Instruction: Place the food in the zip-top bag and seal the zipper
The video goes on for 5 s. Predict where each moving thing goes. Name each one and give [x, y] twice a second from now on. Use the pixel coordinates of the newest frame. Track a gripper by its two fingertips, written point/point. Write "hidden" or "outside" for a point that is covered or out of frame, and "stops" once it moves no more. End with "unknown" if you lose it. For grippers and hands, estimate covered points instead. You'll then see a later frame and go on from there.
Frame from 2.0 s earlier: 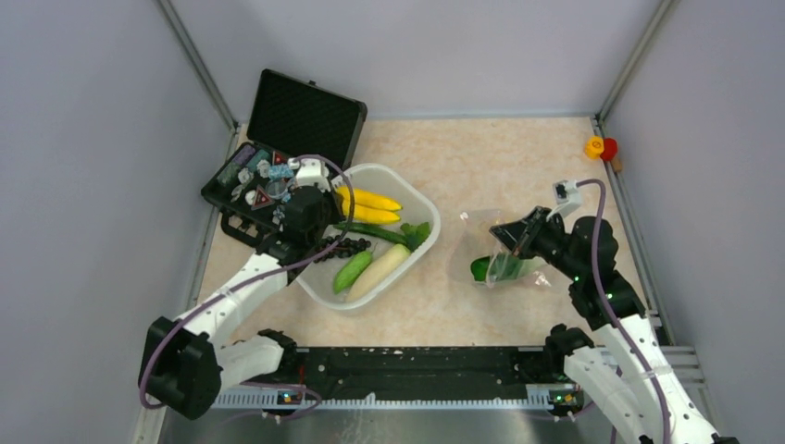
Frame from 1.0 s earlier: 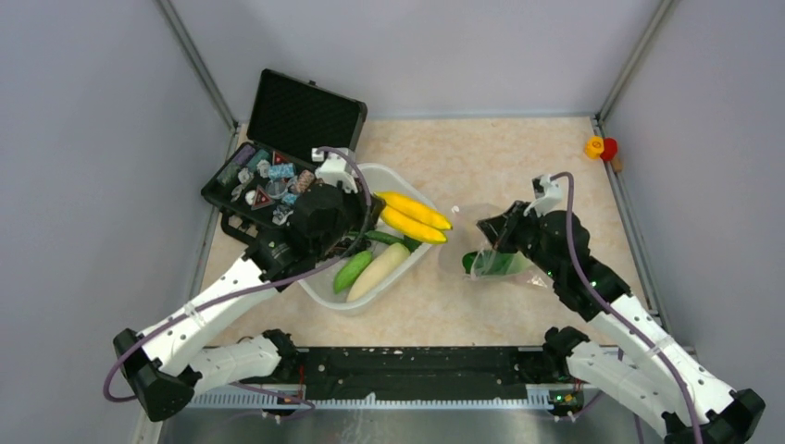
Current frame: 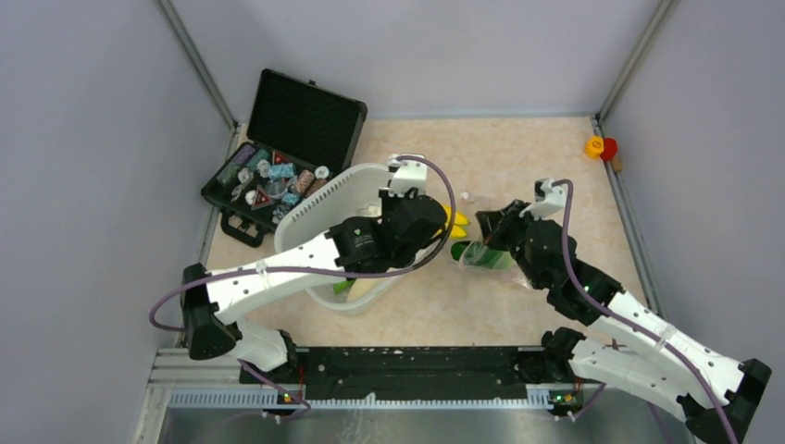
yellow banana bunch: [435, 221] [462, 223] [481, 234] stops
robot's left gripper: [404, 199]/[407, 199] [428, 197]/[431, 198] [444, 204]/[449, 204] [425, 210]/[464, 222] [366, 195]/[404, 199] [345, 221]/[379, 221] [355, 218]/[387, 214] [360, 218]/[388, 214] [363, 218]/[381, 216] [372, 216]/[374, 216] [361, 214]/[380, 212]
robot's right gripper: [479, 212]/[479, 212] [476, 209]/[476, 209] [477, 202]/[477, 202] [487, 206]/[487, 206] [497, 210]/[497, 210] [488, 221]/[488, 221] [487, 222]/[487, 222] stops

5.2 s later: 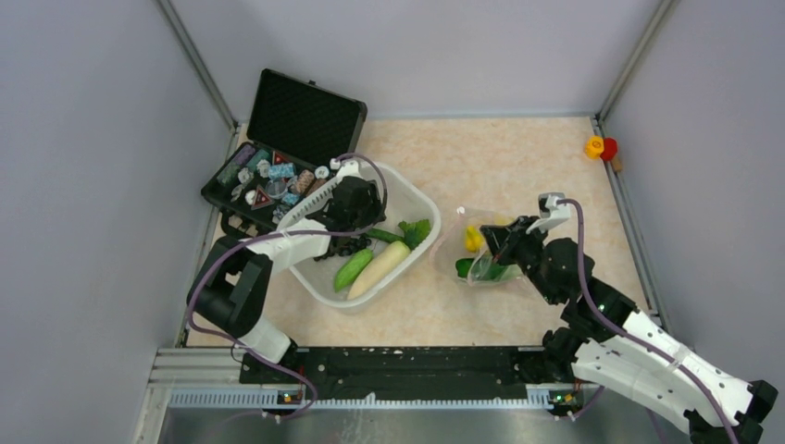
white garlic bulb: hidden hidden [373, 209] [372, 206] [372, 195] [386, 203] [413, 222] [441, 241] [467, 258] [472, 264] [489, 247]
robot's left gripper: [361, 211]/[382, 207] [361, 217]/[383, 210] [370, 212]/[374, 211] [369, 208]/[369, 208] [373, 185]/[373, 185] [390, 196]/[390, 196] [422, 216]/[422, 216] [446, 235]/[446, 235] [465, 252]/[465, 252] [460, 235]/[472, 251] [424, 206]/[452, 234]
robot's right gripper: [482, 226]/[482, 226] [480, 227]/[480, 227] [481, 228]/[481, 228] [482, 228]/[482, 228] [482, 227]/[482, 227] [481, 226]/[481, 226] [481, 226]/[481, 226] [482, 225]/[482, 225] [475, 227]/[475, 227] [477, 226]/[477, 226] [515, 220]/[515, 220]

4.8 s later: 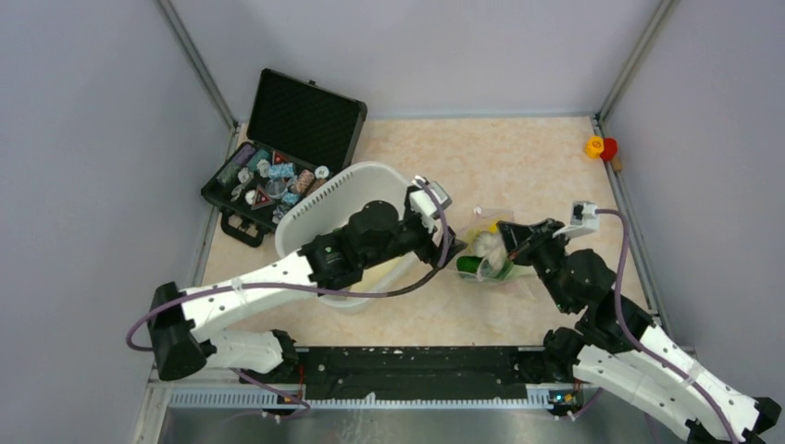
yellow banana bunch: [491, 234] [469, 239] [508, 245] [512, 254] [499, 258] [497, 255] [495, 255] [495, 255] [493, 257] [492, 259] [487, 258]
clear zip-top bag: [492, 245] [476, 245] [513, 251] [511, 259] [497, 262] [495, 260] [494, 260] [493, 260] [490, 260] [487, 260] [482, 260]
green and white bok choy: [488, 266] [467, 267] [512, 275] [514, 279] [500, 280] [500, 281] [499, 281] [498, 281] [496, 281] [493, 281] [488, 280]
long dark green cucumber: [370, 232] [370, 232] [370, 232] [370, 232] [370, 232] [371, 232] [378, 228] [369, 210] [365, 196] [374, 188] [408, 210]
robot's left gripper: [444, 216]/[466, 244] [373, 202]/[408, 215] [339, 214]/[375, 218] [349, 222]/[380, 233] [359, 223]/[384, 242] [362, 229]/[385, 248] [364, 231]/[373, 237] [360, 214]/[369, 218] [358, 200]/[366, 202] [378, 189]/[385, 195] [415, 209]/[418, 217]
robot's right gripper: [499, 221]/[499, 221] [487, 204]/[487, 204] [541, 207]/[541, 207] [502, 220]/[502, 220] [500, 220]/[500, 220] [507, 220]/[507, 220] [506, 221]/[506, 221] [503, 220]/[503, 220] [493, 220]/[493, 220] [487, 219]/[487, 219] [475, 221]/[475, 221]

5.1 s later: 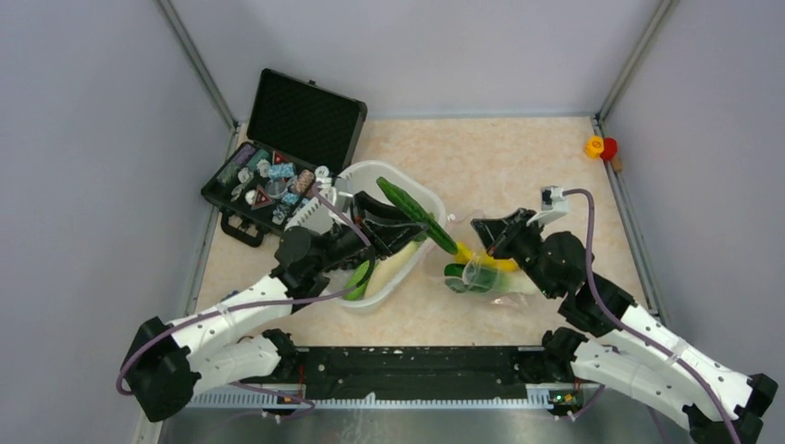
yellow banana bunch: [486, 258] [466, 249] [465, 242] [468, 244] [474, 246] [473, 251] stops
clear zip-top bag: [481, 260] [470, 253] [467, 250] [472, 252] [480, 254] [482, 257] stops
green and white bok choy: [487, 280] [467, 275] [465, 272] [466, 273] [471, 274] [474, 279] [475, 281] stops
long dark green cucumber: [416, 215] [429, 216] [456, 257] [466, 255] [477, 255] [478, 259] stops
dark grape bunch: [345, 259] hidden hidden hidden hidden [345, 259] [349, 256] [356, 253] stops
robot's left gripper: [425, 214]/[428, 222] [435, 216]/[440, 224] [444, 217]/[460, 240] [427, 214]/[446, 237] [356, 212]/[392, 223] [329, 247]/[364, 249] [341, 258]/[371, 259] [366, 260]/[377, 261] [363, 241]/[382, 244] [338, 236]/[371, 239] [352, 248]/[371, 251]
robot's right gripper: [474, 220]/[474, 220] [473, 215]/[473, 215] [482, 213]/[482, 213] [486, 214]/[486, 214] [515, 218]/[515, 218] [506, 220]/[506, 220] stops

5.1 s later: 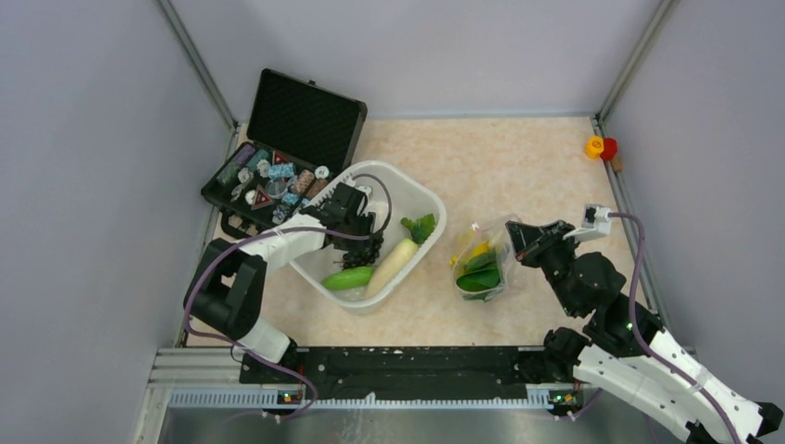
clear zip-top bag: [485, 259] [485, 259] [485, 259] [480, 260] [475, 262] [471, 262] [469, 262] [470, 261] [473, 257] [474, 254] [480, 250]
long dark green cucumber: [481, 262] [480, 263] [480, 264] [475, 266] [469, 268] [465, 270] [464, 270] [465, 270] [466, 268] [466, 263] [469, 257]
dark grape bunch: [362, 250] [361, 246] [361, 242] [372, 235] [389, 229] [418, 228] [453, 237] [463, 250] [466, 264] [468, 256] [476, 249]
robot's left gripper: [356, 248]/[370, 250] [364, 242]/[365, 242] [358, 229]/[359, 229] [357, 220]/[359, 220] [381, 210]/[382, 210] [425, 215]/[426, 215] [454, 221]/[454, 222] [464, 246]/[465, 246] [465, 260]/[465, 261] [475, 226]/[476, 226] [474, 228]/[493, 245]
robot's right gripper: [508, 221]/[508, 221] [508, 222]/[508, 222] [508, 222]/[508, 222] [505, 222]/[505, 222] [488, 224]/[488, 224] [478, 223]/[478, 223] [476, 223]/[476, 223] [479, 221]/[479, 221] [483, 220]/[483, 220] [474, 225]/[474, 225] [498, 219]/[498, 219]

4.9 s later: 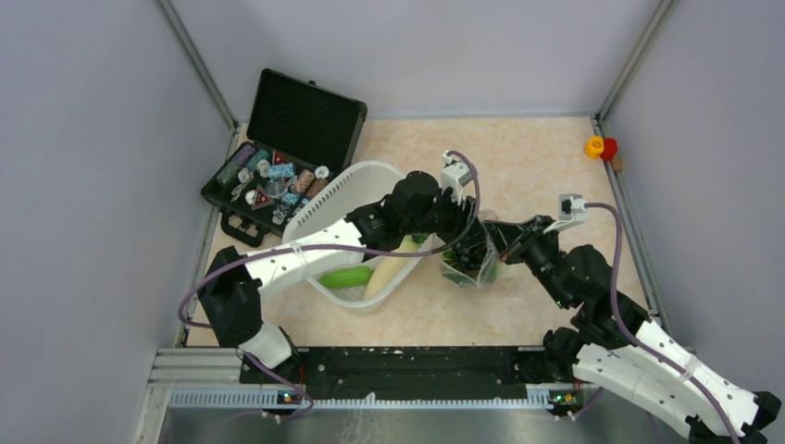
yellow banana bunch: [471, 245] [486, 239] [477, 251] [475, 258] [488, 252] [496, 253] [493, 255] stops
clear zip-top bag: [476, 251] [491, 248] [487, 255] [490, 260] [508, 258] [507, 258] [505, 260] stops
green and white bok choy: [472, 272] [481, 267] [481, 279] [488, 286] [507, 284] [501, 285] [499, 287] stops
long dark green cucumber: [466, 259] [478, 251] [478, 261] [484, 268] [502, 266] [501, 265] [498, 268] stops
dark grape bunch: [469, 250] [498, 245] [498, 254] [505, 259] [524, 251] [520, 255] [517, 258] stops
white radish with green leaves: [397, 256] [397, 256] [397, 256] [399, 257] [408, 264] [428, 277] [428, 276] [426, 269] [420, 258] stops
light green gourd: [345, 277] [345, 277] [345, 277] [346, 278] [358, 287] [380, 302] [380, 301] [379, 300] [377, 298] stops
white plastic basket: [364, 234] [364, 234] [364, 234] [365, 235] [374, 242] [391, 256] stops
robot's left gripper: [478, 229]/[490, 238] [447, 212]/[468, 239] [385, 227]/[417, 243] [355, 243]/[387, 253] [392, 258]/[416, 271] [416, 258]/[439, 273] [401, 255]/[427, 272] [415, 264]/[431, 271] [380, 243]/[394, 245] [376, 246]/[402, 253] [373, 275]/[398, 281]
robot's right gripper: [485, 220]/[485, 220] [510, 219]/[510, 219] [515, 215]/[515, 215] [511, 219]/[511, 219] [541, 213]/[541, 213] [534, 215]/[534, 215] [527, 220]/[527, 220] [525, 221]/[525, 221] stops

